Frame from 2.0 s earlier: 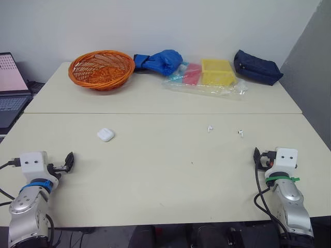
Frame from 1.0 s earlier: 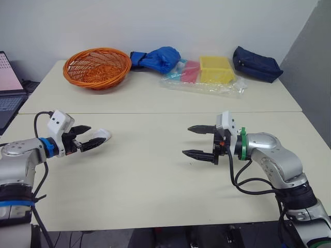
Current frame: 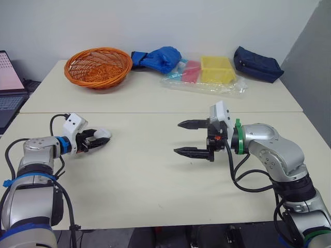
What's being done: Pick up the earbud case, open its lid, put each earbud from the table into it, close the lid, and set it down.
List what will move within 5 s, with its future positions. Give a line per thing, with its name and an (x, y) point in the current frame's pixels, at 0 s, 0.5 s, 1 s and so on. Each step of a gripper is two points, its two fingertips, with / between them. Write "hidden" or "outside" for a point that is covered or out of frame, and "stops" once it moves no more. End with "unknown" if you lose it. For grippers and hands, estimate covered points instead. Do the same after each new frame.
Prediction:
white earbud case: (102, 135) (130, 97) (159, 107) (161, 104) (161, 103) (164, 101) (171, 98) (170, 114) (165, 115) stops
left gripper: (110, 139)/(97, 131) (137, 105)/(127, 88) (161, 117)/(160, 96) (161, 114)/(163, 92) (162, 113)/(162, 91) (162, 113)/(160, 88) (161, 115)/(156, 82) (155, 124)/(158, 97) (159, 119)/(161, 106) (162, 120)/(165, 109) (162, 120)/(163, 108)
right gripper: (174, 150)/(177, 125) (178, 134)/(185, 115) (163, 120)/(172, 112) (150, 114)/(162, 107) (152, 113)/(163, 107) (156, 110)/(166, 105) (163, 107)/(173, 102) (167, 121)/(173, 113) (162, 123)/(169, 114) stops

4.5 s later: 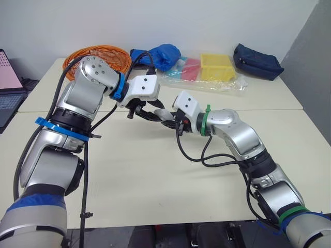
white earbud case: (163, 115) (163, 114) (163, 113) (163, 113) (165, 114) (168, 116) (170, 116) (152, 106) (145, 100) (143, 96) (142, 95)
left gripper: (162, 120)/(165, 109) (162, 120)/(163, 108) (163, 120)/(162, 108) (164, 120)/(161, 108) (168, 120)/(163, 112) (172, 121)/(165, 115) (177, 123)/(167, 117) (160, 111)/(149, 108) (154, 105)/(143, 103) (152, 101)/(140, 99) (151, 100)/(140, 98)
right gripper: (161, 122)/(168, 114) (161, 123)/(168, 113) (161, 124)/(168, 111) (161, 124)/(169, 109) (165, 122)/(172, 102) (168, 119)/(174, 94) (172, 110)/(180, 87) (201, 119)/(215, 107) (208, 125)/(221, 118) (208, 129)/(218, 124) (215, 136)/(221, 133)

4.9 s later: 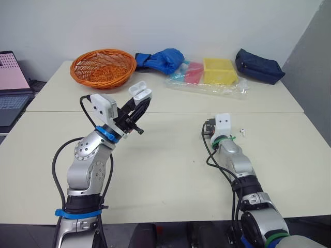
white earbud case: (141, 93) (146, 104) (149, 112) stops
white earbud: hidden hidden (270, 162) (279, 165) (282, 165) (282, 166) hidden hidden hidden hidden (287, 165)
left gripper: (151, 98)/(139, 96) (155, 109)/(143, 107) (157, 116)/(146, 114) stops
right gripper: (208, 132)/(215, 130) (242, 151)/(245, 147) (267, 165)/(267, 160) (274, 169)/(274, 162) (277, 170)/(276, 160) (282, 170)/(280, 161) (279, 171)/(279, 163) (281, 169)/(280, 163) (284, 167)/(283, 162) (284, 165)/(282, 155) (279, 160)/(276, 139)

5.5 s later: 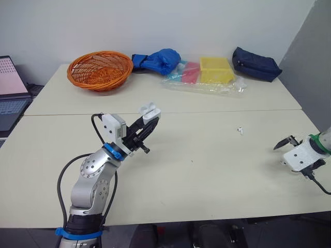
white earbud case: (151, 113) (149, 113) (149, 114) (148, 114) (147, 114) (150, 106) (153, 97) (150, 96) stops
white earbud: (284, 163) hidden (284, 162) (281, 163) (264, 156) (207, 123) (155, 93) (151, 95) hidden hidden (149, 98)
left gripper: (159, 117)/(147, 115) (158, 117)/(146, 115) (157, 118)/(146, 116) (156, 118)/(145, 116) (155, 119)/(144, 117) (159, 110)/(147, 109) (162, 102)/(150, 101) (158, 101)/(147, 100) (159, 102)/(147, 99) (159, 99)/(147, 98) (159, 98)/(147, 98)
right gripper: (291, 171)/(274, 150) (289, 170)/(274, 156) (289, 170)/(276, 157) (284, 167)/(277, 160) (265, 159)/(261, 153) (208, 124)/(208, 120) (155, 91)/(158, 89) (149, 91)/(152, 89) (147, 93)/(152, 91) (150, 87)/(155, 85) (165, 88)/(171, 85)

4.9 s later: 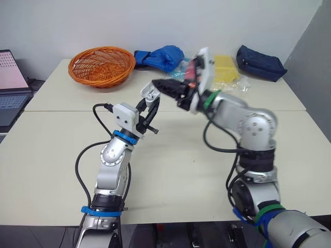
white earbud case: (151, 94) (148, 100) (147, 100) (146, 100) (145, 101) (144, 104) (144, 108) (145, 106) stops
white earbud: (149, 97) (147, 103) (146, 103) (145, 103) (145, 104) (144, 107) (144, 111) (144, 109) stops
white earbud: hidden hidden hidden hidden (243, 141) (261, 153) (285, 169) (285, 166) (287, 166) (288, 167) (290, 169)
left gripper: (159, 97)/(147, 97) (157, 103)/(145, 103) (156, 104)/(143, 103) (155, 104)/(143, 103) (154, 105)/(142, 104) (153, 108)/(141, 107) (153, 111)/(140, 111) (154, 109)/(141, 109) stops
right gripper: (152, 82)/(157, 80) (218, 113)/(229, 106) (235, 128)/(246, 123) (237, 135)/(245, 130) (238, 142)/(243, 136) (259, 157)/(260, 151) (284, 173)/(282, 165) (283, 171)/(281, 161) (284, 172)/(282, 161) (288, 173)/(285, 163) (292, 176)/(290, 165)

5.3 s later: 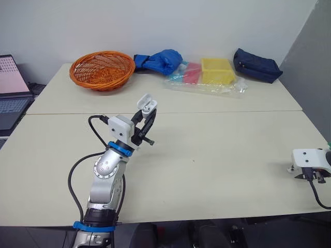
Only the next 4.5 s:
white earbud: (291, 169) (290, 169) (290, 169) (290, 168) (291, 172) (292, 174) (293, 174) (292, 174) (281, 164) (227, 122)
right gripper: (294, 178)/(292, 166) (294, 177)/(292, 165) (293, 176)/(291, 164) (292, 175)/(290, 163) (291, 177)/(289, 166) (292, 179)/(289, 168) (294, 179)/(292, 169) (292, 178)/(290, 168) (280, 167)/(279, 161) (226, 125)/(228, 119)

